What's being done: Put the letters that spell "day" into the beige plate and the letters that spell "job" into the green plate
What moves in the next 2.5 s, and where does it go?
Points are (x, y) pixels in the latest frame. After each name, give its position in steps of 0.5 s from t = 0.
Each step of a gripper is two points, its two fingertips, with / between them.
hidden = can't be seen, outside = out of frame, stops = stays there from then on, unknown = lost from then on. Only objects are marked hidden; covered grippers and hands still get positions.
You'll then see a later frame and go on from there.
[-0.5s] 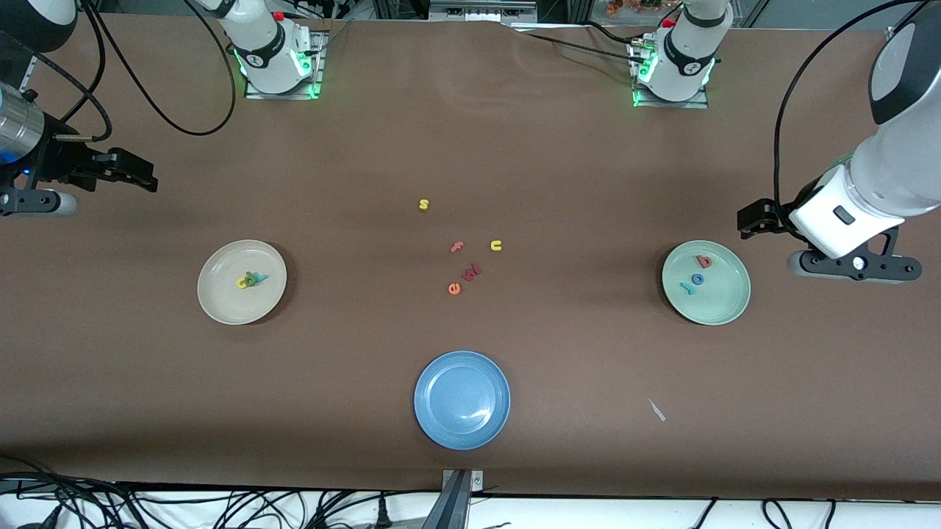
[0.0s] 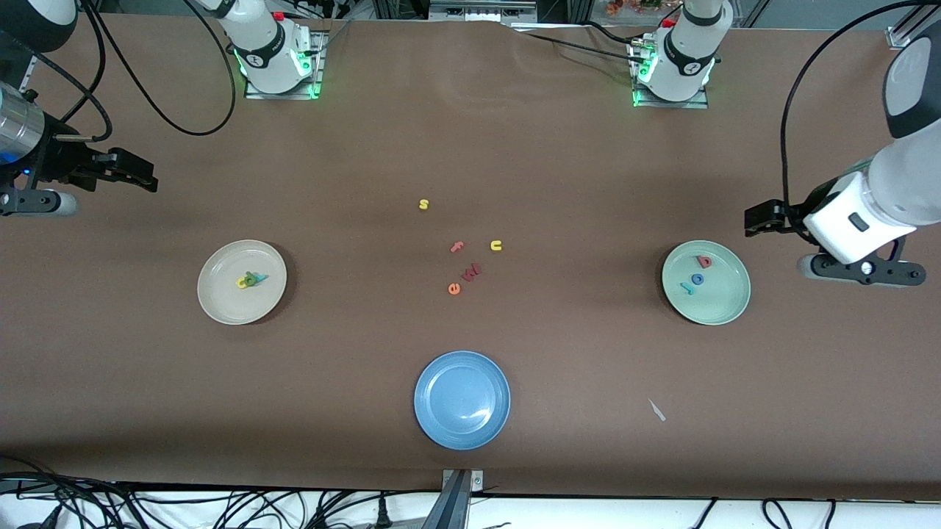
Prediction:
robot's left gripper: (749, 229)/(807, 236) (751, 211)/(808, 216) (756, 188)/(814, 193) stops

